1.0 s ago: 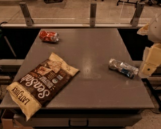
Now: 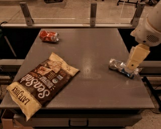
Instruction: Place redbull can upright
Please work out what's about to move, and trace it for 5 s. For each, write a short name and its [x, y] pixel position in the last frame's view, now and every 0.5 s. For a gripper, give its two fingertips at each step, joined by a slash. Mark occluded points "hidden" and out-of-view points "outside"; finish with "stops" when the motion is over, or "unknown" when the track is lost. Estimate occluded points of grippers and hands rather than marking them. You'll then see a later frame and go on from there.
silver and blue Red Bull can: [124, 68] [124, 68] [123, 68] [123, 67] [120, 62] [116, 56] [111, 49] [106, 40] [101, 38] [100, 41] [100, 44]
robot gripper: [128, 71]/[131, 34] [118, 72]/[125, 41] [114, 71]/[120, 48] [112, 68]/[117, 56] [109, 63]/[113, 53] [105, 55]/[108, 46] [101, 48]/[104, 39] [98, 38]/[101, 29] [98, 36]/[99, 26] [98, 39]/[100, 28] [100, 42]/[101, 30]

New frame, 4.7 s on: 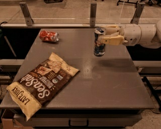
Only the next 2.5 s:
silver and blue Red Bull can: [100, 42] [101, 44] [101, 48] [101, 53] [103, 55] [103, 55]
robot gripper: [99, 40]/[100, 28] [101, 43]/[101, 31] [101, 48]/[101, 35] [102, 53]/[98, 40] [110, 64]/[96, 38] [120, 61]/[108, 32]

